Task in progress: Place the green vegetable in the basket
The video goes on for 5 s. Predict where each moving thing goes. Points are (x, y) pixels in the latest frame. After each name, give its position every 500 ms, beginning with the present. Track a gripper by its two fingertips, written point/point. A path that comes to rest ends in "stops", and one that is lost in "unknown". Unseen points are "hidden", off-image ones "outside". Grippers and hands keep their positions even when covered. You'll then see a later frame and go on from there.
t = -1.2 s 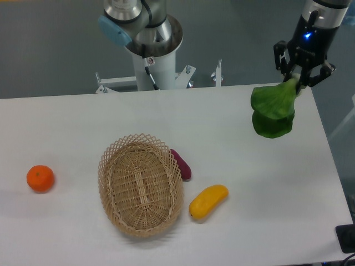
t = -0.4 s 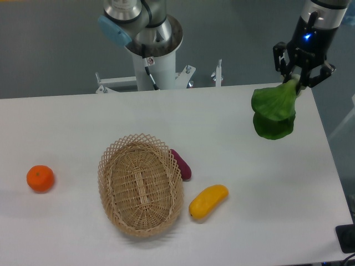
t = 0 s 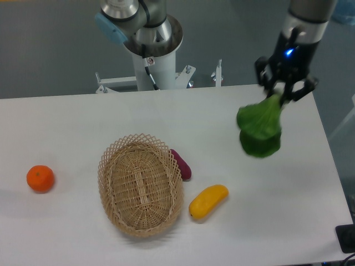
green bok choy: (261, 125) (210, 167) (156, 197) (138, 203) (135, 203) (136, 202) (139, 201) stops
gripper: (278, 107)/(269, 103) (222, 153)/(213, 150) (176, 174)/(168, 171) (158, 182)/(152, 178) (158, 181)/(151, 176) (159, 182)/(149, 175) (166, 187)/(143, 171) (190, 192)/(163, 178) (234, 176)/(202, 161) (265, 137)/(235, 118) (275, 125)/(246, 106)

